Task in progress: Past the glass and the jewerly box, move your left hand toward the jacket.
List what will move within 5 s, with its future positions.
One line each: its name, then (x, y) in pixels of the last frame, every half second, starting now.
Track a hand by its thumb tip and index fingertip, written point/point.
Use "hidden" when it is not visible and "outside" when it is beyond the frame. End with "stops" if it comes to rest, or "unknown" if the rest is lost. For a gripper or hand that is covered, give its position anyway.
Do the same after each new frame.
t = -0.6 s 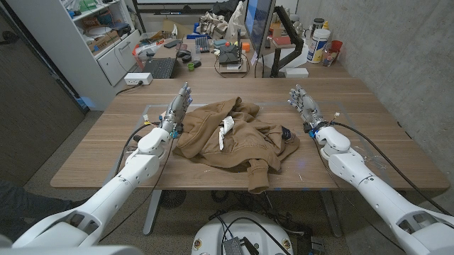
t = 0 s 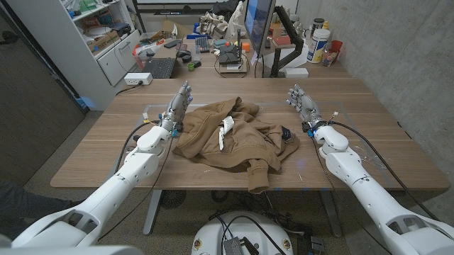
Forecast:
left hand: (187, 81)/(189, 86) (185, 79)/(188, 83) (183, 76)/(186, 80) (182, 73)/(184, 77) (182, 69)/(185, 73) (182, 65)/(186, 69) (184, 62)/(187, 65) (186, 59)/(189, 62) (189, 58)/(191, 60) (192, 59)/(193, 60) (193, 58)/(194, 59)

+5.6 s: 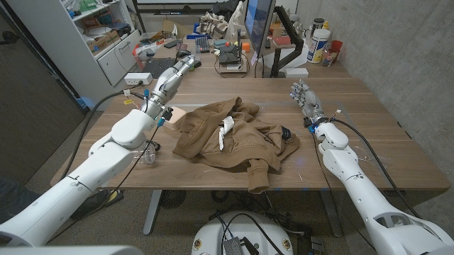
left hand: (194, 59)/(194, 56) (198, 60)/(196, 55) (204, 63)/(201, 56) (211, 65)/(206, 58) (217, 69)/(212, 60) (221, 73)/(216, 62) (226, 76)/(220, 65) (232, 80)/(226, 67) (235, 86)/(231, 72) (237, 92)/(233, 77) (238, 97)/(234, 81)

